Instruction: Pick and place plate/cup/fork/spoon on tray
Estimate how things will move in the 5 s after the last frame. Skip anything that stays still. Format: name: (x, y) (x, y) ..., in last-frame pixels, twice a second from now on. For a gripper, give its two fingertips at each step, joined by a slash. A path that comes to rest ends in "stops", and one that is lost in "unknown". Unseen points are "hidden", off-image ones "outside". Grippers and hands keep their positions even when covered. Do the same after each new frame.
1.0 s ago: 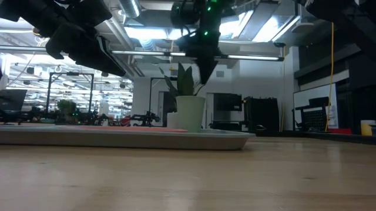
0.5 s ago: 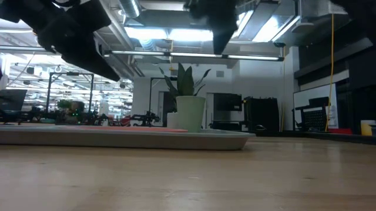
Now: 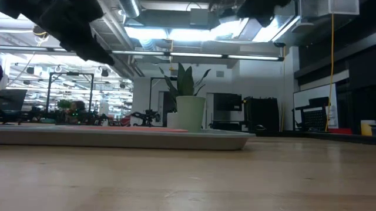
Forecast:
robot's left gripper: (114, 64)/(113, 63) (55, 81)/(50, 76) outside outside outside outside (59, 46)/(52, 42) (70, 49)/(64, 45) (86, 48)/(82, 45) (89, 49)/(85, 47) (89, 49)/(86, 47)
robot's right gripper: (236, 13)/(235, 18) (263, 24)/(260, 30) (263, 25)/(260, 32) (265, 29)/(261, 35) (266, 32)/(263, 38) (266, 32)/(263, 38) (271, 24)/(267, 29) (279, 29)/(275, 34) (283, 63)/(281, 66) (284, 56)/(281, 59) (288, 74)/(286, 76)

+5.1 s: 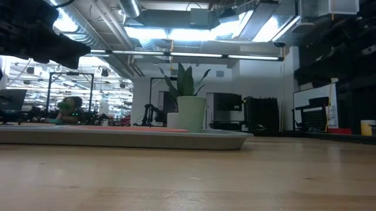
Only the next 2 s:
robot's right gripper: (294, 70)/(290, 72) (312, 40)/(306, 44) stops

